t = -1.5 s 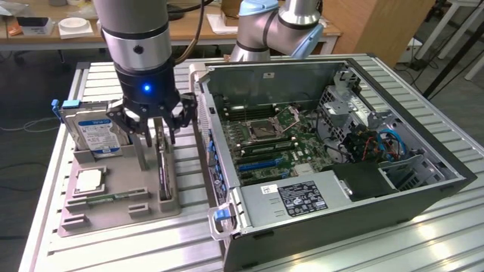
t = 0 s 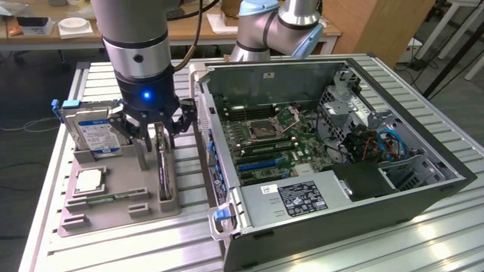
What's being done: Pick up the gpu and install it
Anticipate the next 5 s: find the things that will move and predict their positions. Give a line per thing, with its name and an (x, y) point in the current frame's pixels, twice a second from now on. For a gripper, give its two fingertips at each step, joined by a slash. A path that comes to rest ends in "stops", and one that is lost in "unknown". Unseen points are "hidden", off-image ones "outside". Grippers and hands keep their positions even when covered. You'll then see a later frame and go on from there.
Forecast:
gripper: (170, 145)/(150, 148) (170, 147)/(150, 149) (170, 148)/(149, 151) (170, 150)/(149, 153) (170, 151)/(149, 154) (169, 152)/(149, 155) (169, 154)/(149, 157) (169, 155)/(149, 158) (169, 157)/(149, 160) stops

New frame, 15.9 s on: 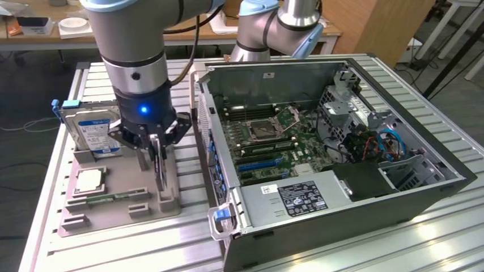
graphics card: (159, 152) (158, 149) (158, 146) (157, 143) (156, 140) (155, 136) (153, 131) (152, 127) (151, 122) (150, 119) (149, 114)
gripper: (162, 156)/(153, 157) (161, 153)/(152, 154) (161, 150)/(152, 151) (160, 147)/(151, 149) (159, 144)/(150, 145) (158, 140)/(149, 141) (157, 136)/(147, 137) (156, 132)/(146, 133) (155, 128)/(145, 129) (154, 125)/(144, 126) (153, 121)/(143, 122)

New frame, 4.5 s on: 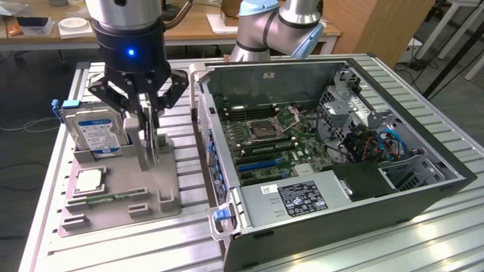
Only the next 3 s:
graphics card: (150, 119) (149, 114) (148, 110) (147, 107) (147, 104) (146, 101) (145, 98)
gripper: (154, 125)/(144, 126) (153, 121)/(143, 122) (152, 118)/(142, 119) (151, 115)/(141, 115) (150, 112)/(140, 112) (150, 108)/(139, 109) (149, 106)/(138, 107)

